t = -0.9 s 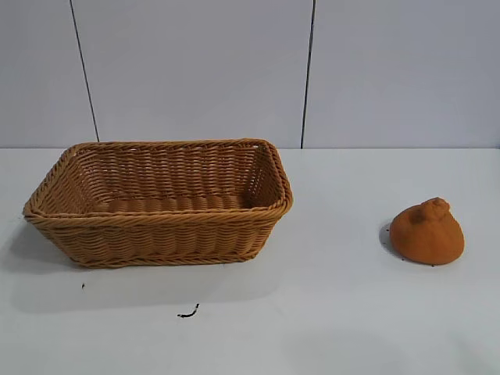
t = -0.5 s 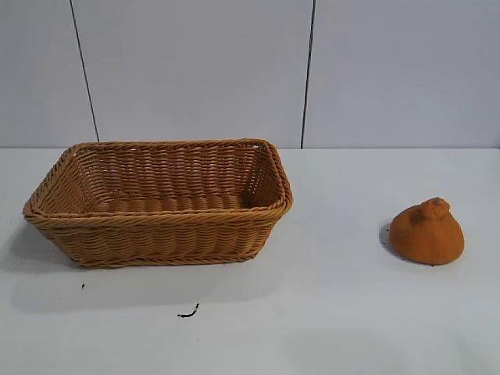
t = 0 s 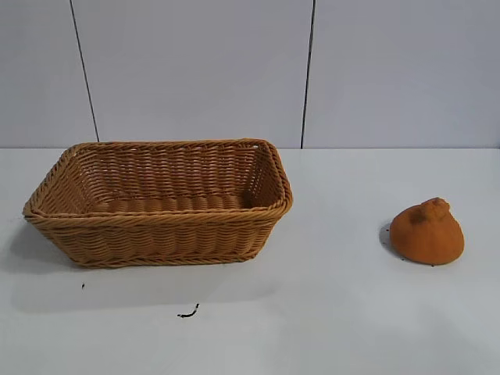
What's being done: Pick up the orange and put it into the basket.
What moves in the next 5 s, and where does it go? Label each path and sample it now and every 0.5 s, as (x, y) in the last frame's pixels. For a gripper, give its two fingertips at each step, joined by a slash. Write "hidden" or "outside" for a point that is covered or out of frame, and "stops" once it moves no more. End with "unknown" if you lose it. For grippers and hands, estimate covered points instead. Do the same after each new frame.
orange plush fruit: (427, 233) (427, 233) (427, 233) (427, 233) (433, 225) (422, 178) (386, 87) (254, 76) (174, 179) (170, 203) (171, 204)
black robot gripper: outside outside outside (385, 199)/(461, 210) (409, 214)/(462, 209) (413, 173)/(449, 156) (378, 82)/(415, 64) (247, 71)/(282, 53) (165, 175)/(195, 160) (143, 178)/(216, 166) (203, 129)/(275, 123)

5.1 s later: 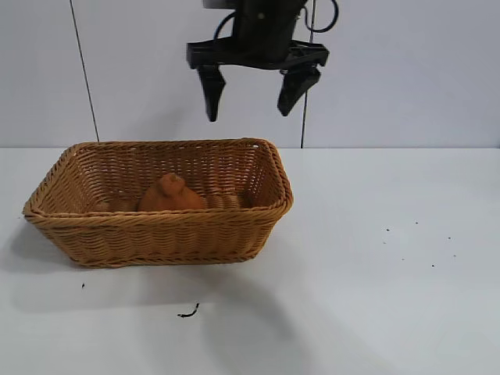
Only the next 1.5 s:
black robot gripper: (212, 121)/(284, 116) (354, 101)/(425, 105) (399, 119)/(476, 124) outside

